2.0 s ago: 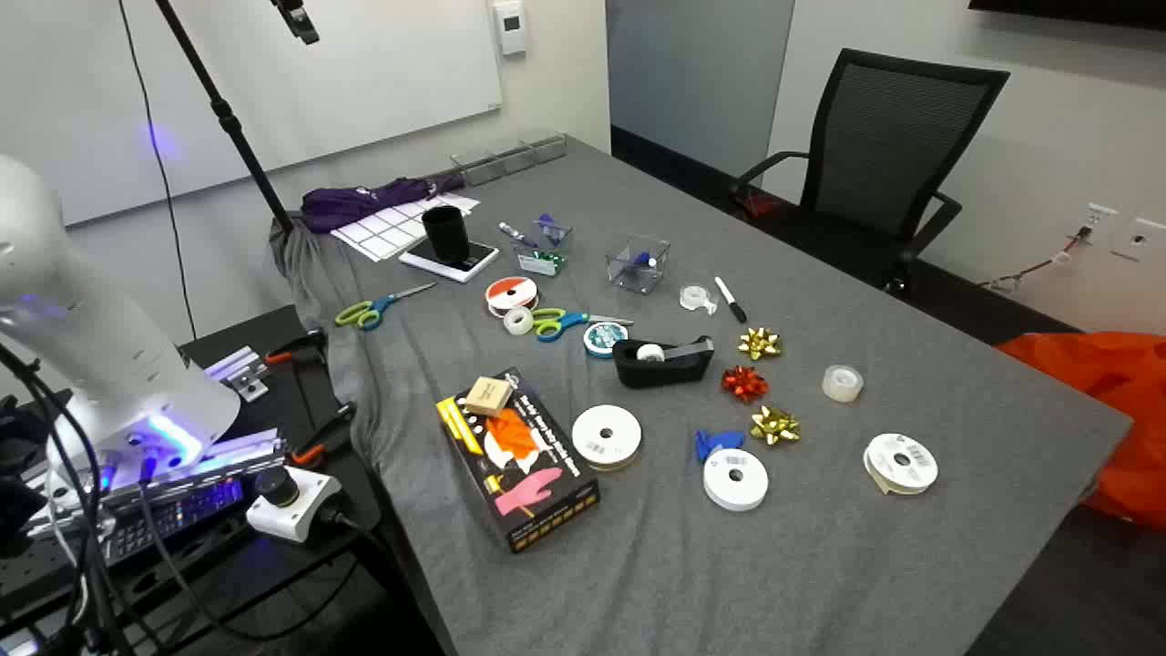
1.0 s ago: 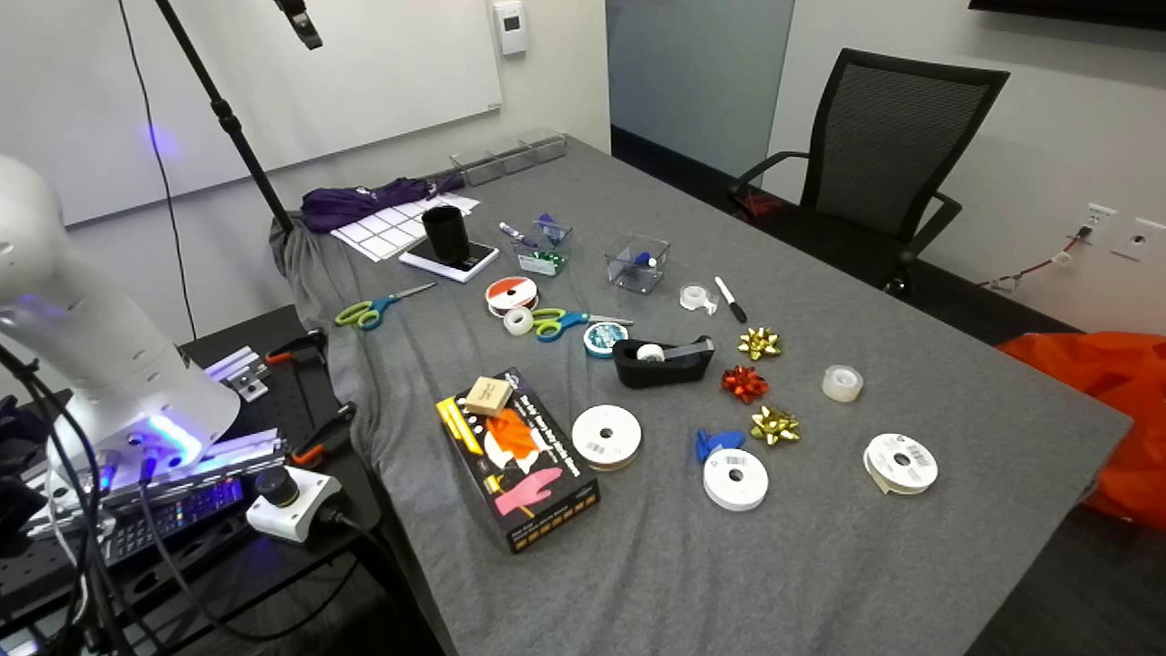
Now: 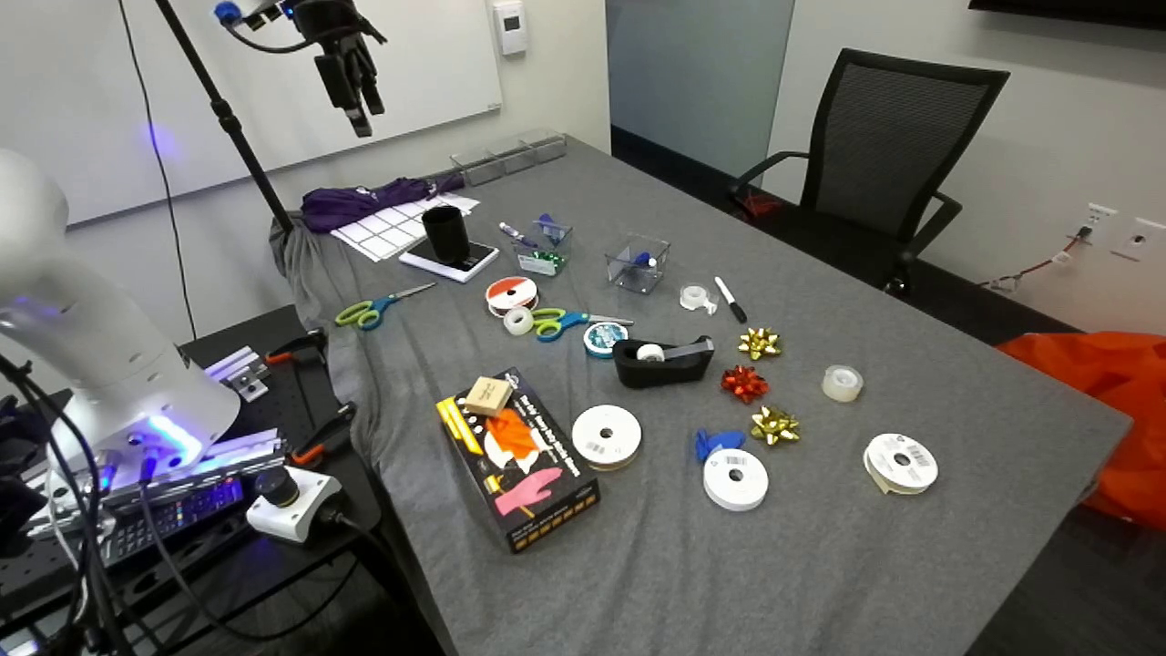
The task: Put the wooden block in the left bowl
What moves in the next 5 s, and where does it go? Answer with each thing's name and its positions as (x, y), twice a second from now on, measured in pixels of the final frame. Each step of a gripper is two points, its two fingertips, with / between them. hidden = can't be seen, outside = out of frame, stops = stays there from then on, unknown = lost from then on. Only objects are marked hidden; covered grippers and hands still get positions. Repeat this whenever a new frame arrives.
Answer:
gripper: (368, 131)/(379, 111) (365, 133)/(376, 110) (383, 156)/(394, 127) (399, 210)/(412, 173) (403, 260)/(419, 222) (404, 263)/(420, 225) (415, 298)/(435, 258) (437, 348)/(458, 306) (454, 384)/(476, 341) (487, 402)/(507, 358) (497, 403)/(517, 359)

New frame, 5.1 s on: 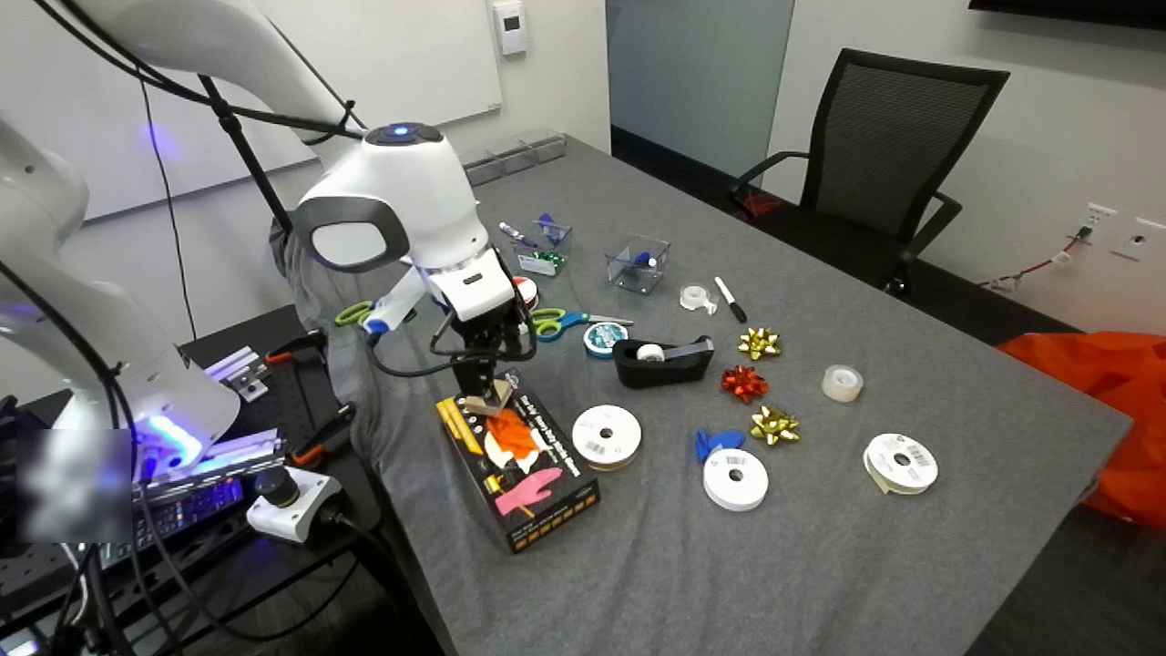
wooden block: (488, 395) (488, 395) (488, 395) (488, 395) (488, 395) (488, 395) (489, 395) (492, 390) (501, 366) (510, 341) (516, 324)
gripper: (497, 402)/(517, 358) (492, 402)/(513, 359) (492, 405)/(511, 361) (493, 404)/(511, 361) (483, 412)/(503, 368) (470, 414)/(494, 371) (468, 413)/(494, 370) (473, 418)/(489, 391) (475, 412)/(490, 387) (487, 370)/(504, 346) (501, 343)/(518, 320)

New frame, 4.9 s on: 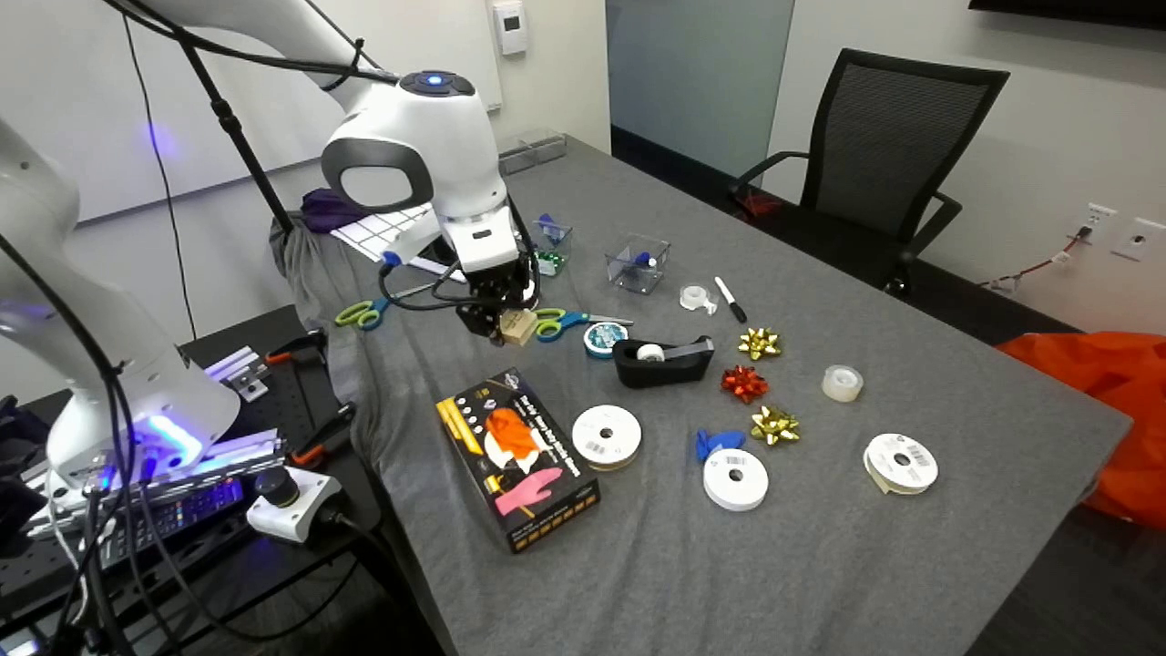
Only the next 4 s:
wooden block: (516, 326) (515, 313) (501, 250) (515, 239) (528, 227) (540, 238) (550, 250) stops
gripper: (501, 343)/(518, 320) (499, 329)/(518, 308) (487, 261)/(509, 247) (501, 222)/(524, 211) (515, 229)/(539, 222) (529, 233)/(552, 228) (525, 234)/(563, 228) (524, 225)/(564, 216) (509, 225)/(551, 212)

